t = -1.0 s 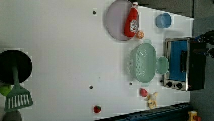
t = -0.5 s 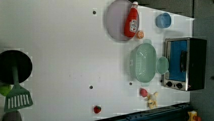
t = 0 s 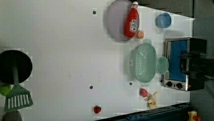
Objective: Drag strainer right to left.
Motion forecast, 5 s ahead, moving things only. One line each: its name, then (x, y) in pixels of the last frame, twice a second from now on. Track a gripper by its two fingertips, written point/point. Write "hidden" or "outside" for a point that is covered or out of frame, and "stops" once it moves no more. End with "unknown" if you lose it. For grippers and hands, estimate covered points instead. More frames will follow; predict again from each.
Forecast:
green oval strainer: (143, 63) (143, 63) (143, 63) (141, 63) (136, 65) (127, 65) (119, 66) (108, 66) (99, 65) (91, 65) (82, 65)
black robot gripper: (178, 56)/(182, 72) (136, 68)/(141, 81) (136, 60)/(138, 74) (134, 57)/(134, 71) (127, 59)/(129, 73) (116, 58)/(118, 73) (105, 58)/(107, 73) (96, 58)/(98, 74) (84, 57)/(86, 73) (76, 55)/(78, 73) (66, 58)/(68, 75)

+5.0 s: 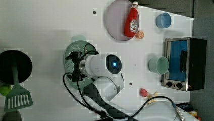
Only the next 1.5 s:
black robot gripper: (65, 58)/(68, 76) (88, 58)/(92, 74) (177, 34)/(179, 54) outside

